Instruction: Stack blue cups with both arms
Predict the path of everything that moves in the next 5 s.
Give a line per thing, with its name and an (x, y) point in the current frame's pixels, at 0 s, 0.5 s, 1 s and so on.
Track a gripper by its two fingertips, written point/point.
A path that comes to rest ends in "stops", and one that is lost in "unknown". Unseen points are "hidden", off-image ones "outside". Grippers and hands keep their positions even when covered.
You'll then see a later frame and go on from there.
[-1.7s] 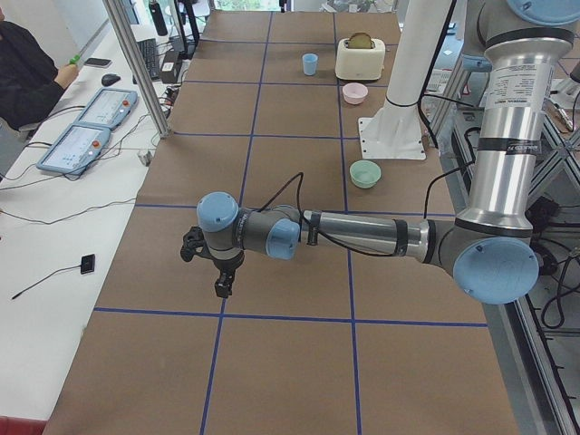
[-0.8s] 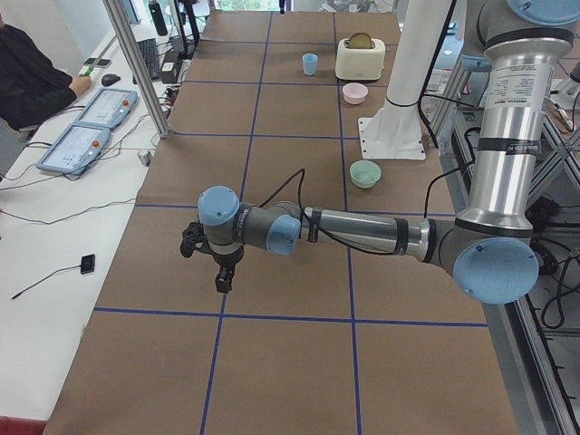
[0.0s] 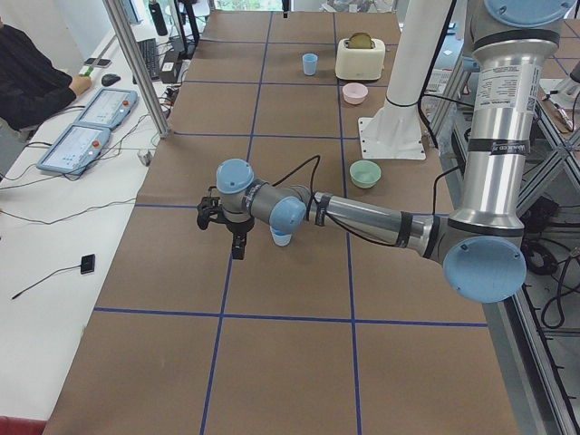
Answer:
light blue cup: (281, 234) (281, 234) (281, 234) (281, 234) (281, 234) (281, 233) (281, 231) (282, 228) (275, 198) (269, 169) (272, 144)
robot's left gripper: (240, 257)/(244, 230) (252, 251)/(255, 225) (263, 244)/(265, 219) (272, 245)/(275, 221) (279, 248)/(281, 226) (281, 242)/(282, 233) (283, 240)/(284, 233) (283, 233)/(283, 232) (278, 213)/(278, 212) (267, 175)/(267, 175) (278, 146)/(278, 146)
robot's right gripper: (286, 17)/(284, 10) (296, 24)/(294, 17) (303, 27)/(300, 20) (306, 31)/(302, 25) (308, 34)/(303, 28) (309, 38)/(304, 31) (309, 40)/(304, 34) (309, 41)/(304, 35) (310, 42)/(304, 36) (310, 46)/(305, 40) (310, 49)/(305, 43)

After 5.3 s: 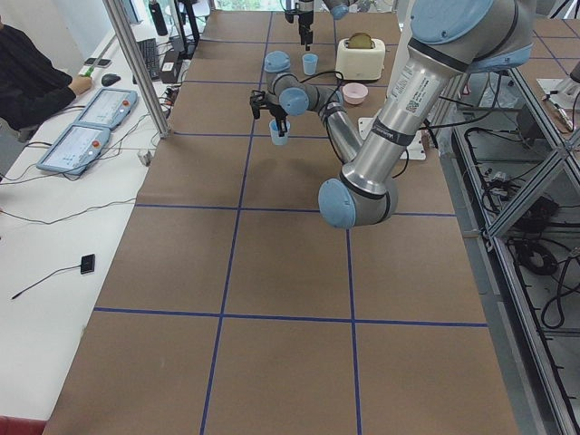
light blue cup: (310, 64) (310, 64) (310, 64) (310, 64) (309, 64) (302, 62) (295, 60) (288, 58) hidden hidden hidden
robot's left gripper: (281, 137)/(281, 136) (284, 130)/(284, 130) (284, 130)/(284, 130) (284, 129)/(284, 129) (284, 129)/(284, 129) (284, 131)/(284, 130) (285, 133)/(285, 130) (285, 133)/(284, 127) (284, 131)/(283, 121) (280, 134)/(279, 123) (268, 150)/(270, 137)
robot's right gripper: (308, 50)/(303, 45) (306, 54)/(302, 49) (308, 59)/(304, 53) (309, 60)/(306, 57) (307, 59)/(307, 59) (302, 58)/(302, 58) (295, 53)/(295, 53) (286, 53)/(286, 53) (281, 57)/(281, 57) (281, 70)/(281, 70) (276, 81)/(276, 81)

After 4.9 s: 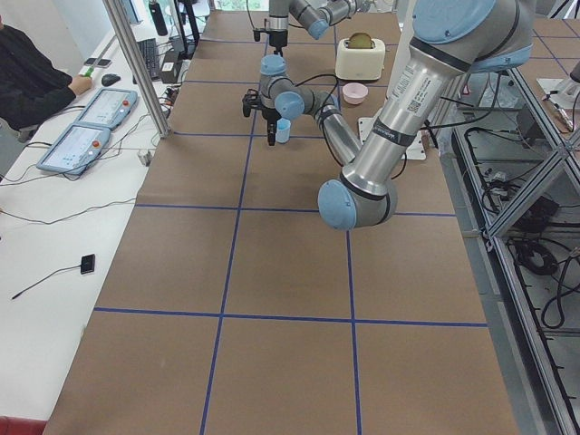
light blue cup: hidden (276, 98) hidden hidden hidden hidden hidden (281, 126) stops
robot's left gripper: (272, 146)/(272, 133) (262, 161)/(264, 146) (259, 166)/(262, 150) (259, 166)/(262, 151) (259, 168)/(262, 152) (258, 168)/(261, 152) (252, 179)/(256, 161) (237, 207)/(245, 187) (230, 235)/(240, 211) (218, 272)/(231, 245) (218, 290)/(230, 261)
robot's right gripper: (277, 79)/(277, 79) (274, 88)/(274, 88) (277, 102)/(276, 102) (281, 108)/(281, 108) (281, 109)/(281, 108) (280, 109)/(278, 103) (260, 91)/(261, 81) (241, 67)/(243, 56) (243, 37)/(244, 28) (259, 25)/(260, 17) (272, 12)/(274, 5)

